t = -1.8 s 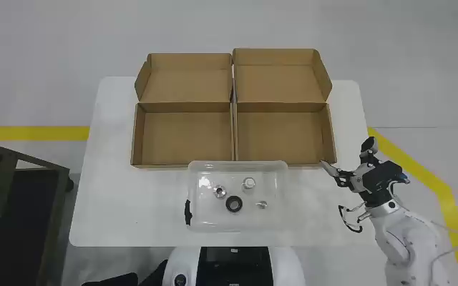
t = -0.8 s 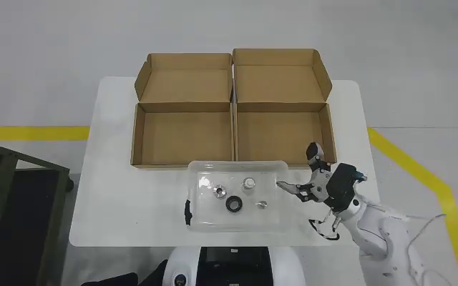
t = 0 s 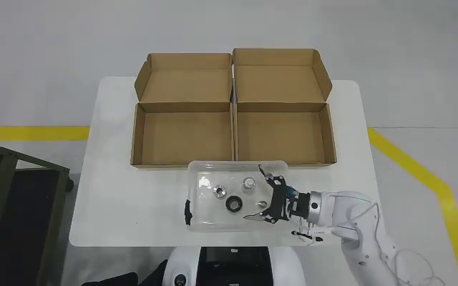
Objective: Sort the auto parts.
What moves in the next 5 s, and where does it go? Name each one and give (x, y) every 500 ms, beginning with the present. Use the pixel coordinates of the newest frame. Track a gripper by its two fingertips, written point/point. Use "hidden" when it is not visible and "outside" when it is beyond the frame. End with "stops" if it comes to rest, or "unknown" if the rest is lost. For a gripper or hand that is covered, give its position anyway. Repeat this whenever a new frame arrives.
small clear bottle with white cap: (248, 185) (248, 185) (248, 185) (248, 177) (248, 169) (251, 157) (268, 125) (287, 97) (270, 119) (257, 137) (257, 136)
robot's right gripper: (244, 220)/(256, 168) (246, 221)/(254, 172) (246, 205)/(254, 168) (242, 195)/(247, 173) (242, 186)/(245, 172) (241, 163)/(247, 149) (256, 128)/(265, 114) (282, 101)/(292, 85) (277, 105)/(287, 88) (251, 147)/(257, 133) (252, 148)/(257, 136)

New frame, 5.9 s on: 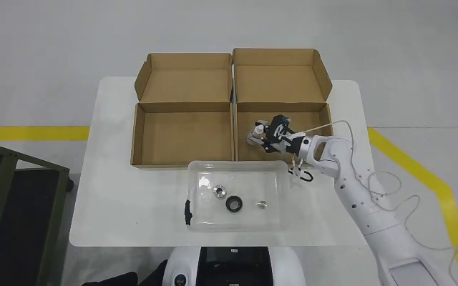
robot's right gripper: (249, 137)/(254, 126) (249, 142)/(265, 110) (252, 152)/(270, 103) (250, 189)/(265, 135) (260, 216)/(269, 161) (261, 214)/(272, 159) (258, 224)/(262, 171) (260, 218)/(262, 179) (259, 218)/(258, 187) (260, 219)/(257, 193) (263, 219)/(259, 195)

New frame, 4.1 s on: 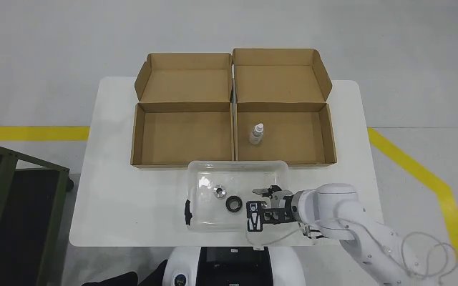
small metal part with yellowish cap: (262, 204) (262, 204) (262, 204) (262, 204) (260, 199) (253, 183) (245, 162) (258, 131) (270, 110) (268, 114) (258, 137)
robot's right gripper: (259, 218)/(257, 188) (261, 218)/(258, 193) (263, 220)/(259, 196) (263, 216)/(260, 201) (258, 202)/(258, 197) (254, 185)/(254, 180) (243, 165)/(246, 160) (254, 136)/(257, 130) (274, 113)/(278, 106) (273, 115)/(277, 108) (252, 146)/(255, 140)

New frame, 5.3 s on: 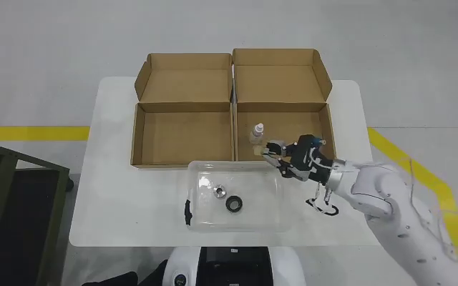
small metal part with yellowish cap: (262, 150) (274, 149) (277, 144) hidden (280, 151) (280, 151) hidden (280, 151) stops
robot's right gripper: (263, 153)/(265, 148) (274, 150)/(276, 146) (275, 143)/(278, 139) (274, 141)/(276, 138) (268, 142)/(280, 125) (266, 146)/(291, 108) (249, 178)/(270, 130) (234, 215)/(246, 161) (233, 225)/(242, 173) (234, 224)/(241, 176) (231, 224)/(235, 180)

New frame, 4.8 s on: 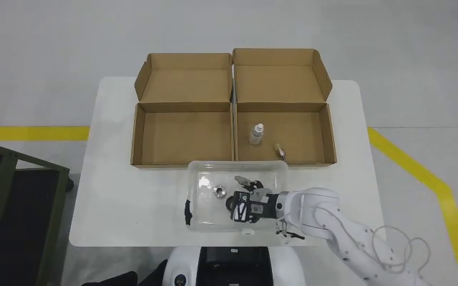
black cylindrical sleeve: (234, 204) (234, 204) (235, 195) (236, 186) (237, 170) (238, 150) (239, 129) (218, 142) (196, 157) (200, 146) (193, 140)
robot's right gripper: (232, 220)/(238, 178) (229, 222)/(233, 185) (226, 212)/(228, 193) (228, 200)/(232, 180) (232, 178)/(239, 157) (235, 149)/(247, 125) (238, 136)/(252, 108) (206, 153)/(216, 126) (187, 167)/(195, 146) (192, 154)/(199, 136) (186, 148)/(193, 130)

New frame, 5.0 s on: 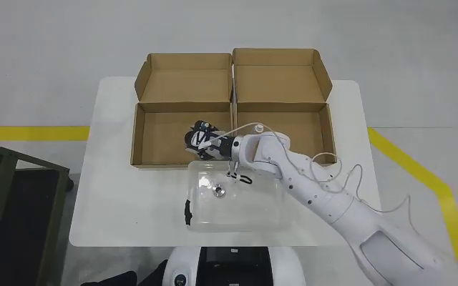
robot's right gripper: (186, 148)/(193, 130) (180, 152)/(185, 135) (182, 154)/(189, 130) (177, 146)/(191, 105) (180, 164)/(190, 112) (202, 203)/(205, 148) (210, 218)/(210, 172) (213, 219)/(213, 185) (216, 214)/(218, 179) (213, 207)/(215, 180) (211, 192)/(213, 179)

